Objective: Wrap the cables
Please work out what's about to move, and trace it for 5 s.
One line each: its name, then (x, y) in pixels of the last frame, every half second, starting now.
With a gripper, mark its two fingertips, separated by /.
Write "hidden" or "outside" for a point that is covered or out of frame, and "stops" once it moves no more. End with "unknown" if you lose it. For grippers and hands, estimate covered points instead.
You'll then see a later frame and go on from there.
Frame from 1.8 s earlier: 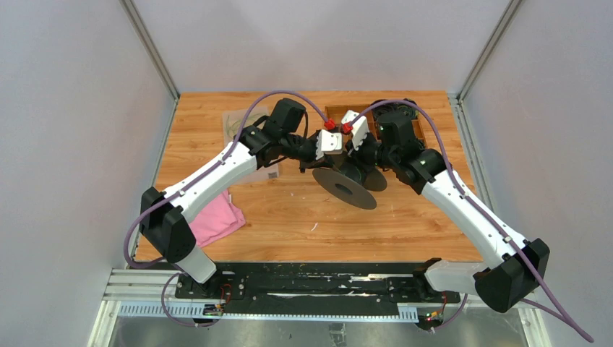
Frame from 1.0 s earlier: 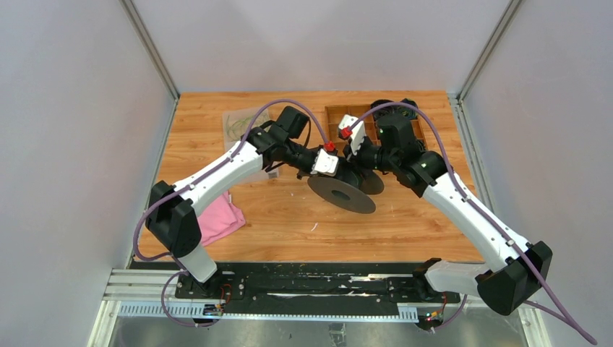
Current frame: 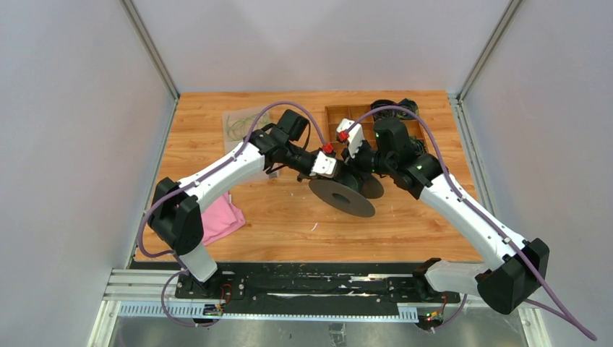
black cable spool: (348, 190) (347, 193) (345, 196) (339, 200) (344, 199) (353, 195) (355, 184) (345, 181) (337, 186) (333, 191) (341, 174)
robot's left gripper: (333, 182)/(333, 182) (333, 182)/(333, 182) (332, 185)/(331, 186) (326, 186)/(326, 187) (324, 184)/(324, 185) (326, 184)/(326, 186) (312, 167)/(312, 174) (303, 153)/(310, 173) (306, 154)/(309, 178) (305, 162)/(307, 184) (292, 176)/(296, 190)
robot's right gripper: (342, 166)/(342, 165) (342, 167)/(342, 166) (341, 171)/(342, 170) (334, 175)/(335, 175) (338, 173)/(338, 173) (344, 174)/(345, 174) (349, 158)/(350, 157) (341, 159)/(342, 158) (331, 166)/(332, 165) (328, 170)/(329, 169) (342, 150)/(343, 150)

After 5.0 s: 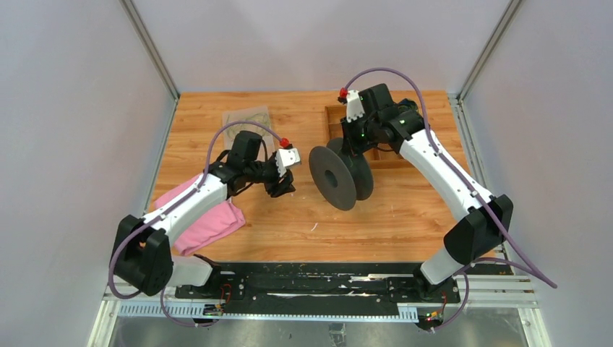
black cable spool: (341, 174) (339, 168) (340, 168) (341, 165) (343, 159) (346, 158) (346, 162) (340, 166) (339, 174) (339, 179) (339, 179)
robot's left gripper: (291, 175)/(296, 189) (294, 184)/(295, 196) (297, 185)/(298, 196) (301, 191)/(301, 191) (320, 204)/(320, 204) (348, 183)/(348, 183) (350, 178)/(350, 178) (350, 171)/(350, 171) (342, 167)/(342, 167) (342, 172)/(342, 172) (343, 172)/(343, 172)
robot's right gripper: (342, 151)/(343, 151) (343, 143)/(344, 142) (344, 143)/(345, 142) (344, 143)/(345, 142) (351, 137)/(352, 137) (359, 141)/(360, 141) (354, 142)/(355, 142) (346, 143)/(347, 143) (339, 151)/(340, 150) (337, 158)/(338, 158) (336, 159)/(337, 158)

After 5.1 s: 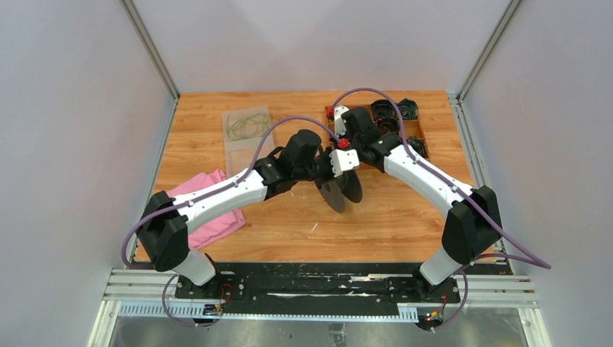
black cable spool: (339, 179) (327, 185) (324, 186) (326, 184) (328, 183) (328, 182) (328, 183) (328, 184) (328, 187) (328, 190) (364, 201)
robot's left gripper: (344, 173)/(344, 173) (341, 173)/(341, 173) (340, 178)/(340, 178) (337, 181)/(337, 181) (333, 171)/(333, 171) (334, 170)/(334, 170) (332, 173)/(332, 173) (332, 173)/(332, 173) (332, 173)/(332, 173) (325, 184)/(325, 184) (324, 186)/(324, 186)

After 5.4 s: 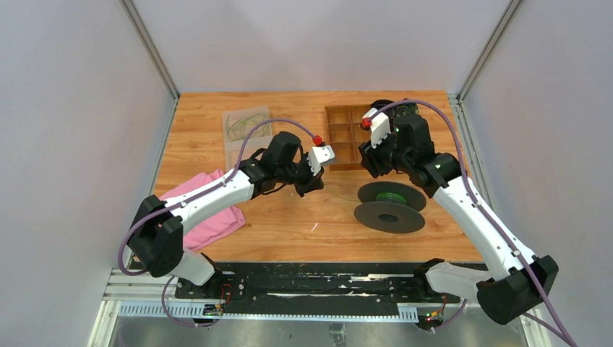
black cable spool: (390, 207) (416, 213) (420, 217) (409, 215) (393, 213) (375, 212) (356, 210) stops
robot's left gripper: (324, 187)/(324, 187) (325, 187)/(325, 187) (325, 187)/(325, 187) (324, 187)/(324, 187) (324, 196)/(324, 196) (320, 209)/(320, 209) (329, 196)/(329, 196) (336, 192)/(336, 192) (339, 191)/(339, 191) stops
robot's right gripper: (362, 163)/(372, 154) (414, 197)/(427, 183) (409, 202)/(417, 191) (392, 200)/(397, 191) (356, 189)/(363, 176) (378, 188)/(388, 174) (374, 195)/(383, 180) (357, 199)/(363, 184) (342, 198)/(347, 184) (340, 193)/(343, 185) (343, 188)/(343, 187)

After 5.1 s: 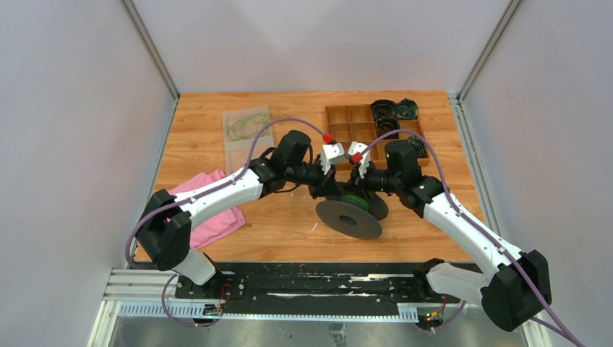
black cable spool: (352, 211) (352, 212) (355, 213) (357, 213) (357, 213) (358, 214) (362, 215) (365, 217) (367, 217) (356, 213) (327, 212)
robot's left gripper: (341, 193)/(341, 193) (341, 195)/(341, 195) (340, 196)/(340, 196) (343, 196)/(343, 196) (347, 192)/(347, 192) (348, 191)/(348, 191) (349, 190)/(349, 190) (347, 195)/(347, 197) (337, 182)/(339, 192) (314, 172)/(316, 189) (305, 190)/(305, 204)
robot's right gripper: (343, 188)/(343, 187) (343, 189)/(343, 188) (345, 198)/(348, 189) (347, 198)/(351, 187) (338, 196)/(342, 185) (341, 195)/(343, 187) (342, 194)/(344, 187) (348, 195)/(348, 191) (349, 194)/(349, 193) (341, 191)/(341, 190) (321, 183)/(321, 182)

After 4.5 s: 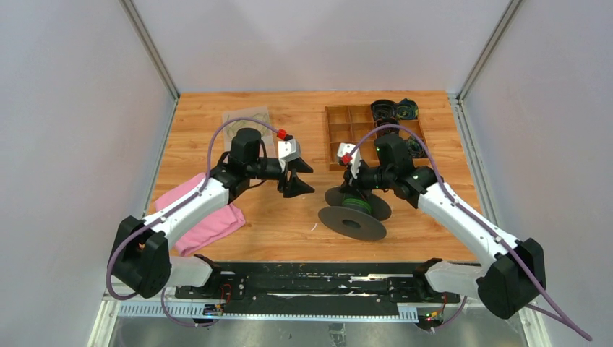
black cable spool: (355, 213) (324, 212) (323, 215) (322, 215) (322, 216) (322, 214) (321, 213) (321, 213) (322, 212) (321, 209) (319, 206)
robot's left gripper: (313, 172)/(315, 190) (305, 191)/(305, 203) (307, 207)/(307, 207) (306, 209)/(306, 209) (306, 208)/(306, 208) (306, 207)/(306, 207) (306, 207)/(306, 207) (306, 205)/(306, 206) (307, 204)/(307, 204) (304, 201)/(304, 201) (303, 195)/(303, 196)
robot's right gripper: (339, 190)/(339, 189) (320, 183)/(320, 182) (316, 185)/(316, 184) (315, 186)/(316, 184) (321, 185)/(323, 182) (330, 188)/(334, 182) (339, 195)/(343, 190) (341, 201)/(345, 194) (343, 204)/(347, 198) (343, 209)/(347, 203) (345, 199)/(350, 194)

